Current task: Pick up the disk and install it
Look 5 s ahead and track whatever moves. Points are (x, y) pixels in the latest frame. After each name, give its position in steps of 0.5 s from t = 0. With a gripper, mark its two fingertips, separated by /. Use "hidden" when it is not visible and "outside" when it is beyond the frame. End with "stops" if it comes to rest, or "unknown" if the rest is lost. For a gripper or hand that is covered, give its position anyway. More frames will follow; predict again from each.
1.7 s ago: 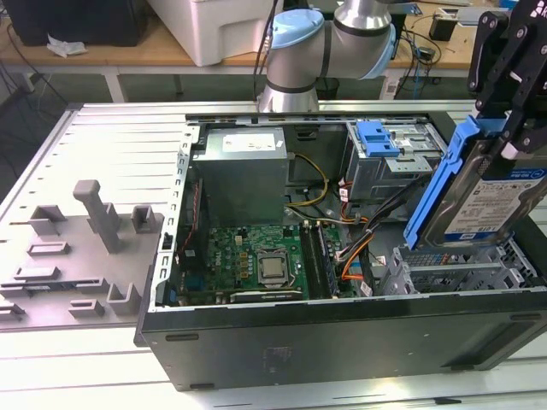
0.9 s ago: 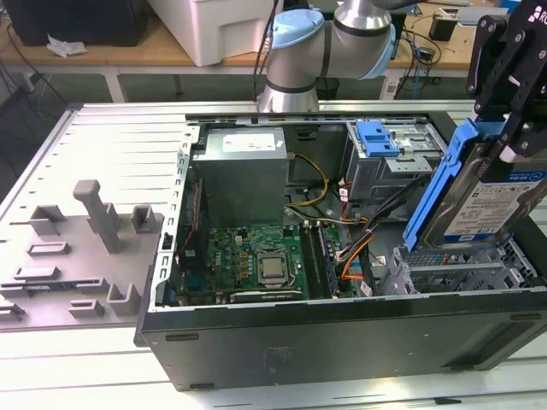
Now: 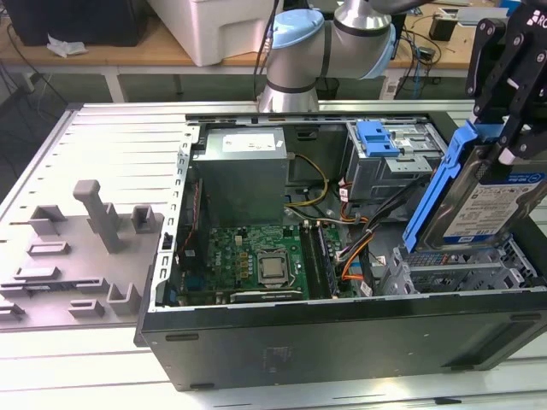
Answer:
hard disk in blue caddy: (484, 190) (483, 191) (483, 193) (482, 195) (481, 197) (480, 199) (479, 200) stops
gripper: (473, 153)/(488, 173) (472, 155)/(487, 175) (472, 156)/(487, 176) (471, 159)/(486, 179) (470, 161)/(485, 181) (469, 162)/(484, 183) (468, 165)/(483, 185) (468, 166)/(482, 186) stops

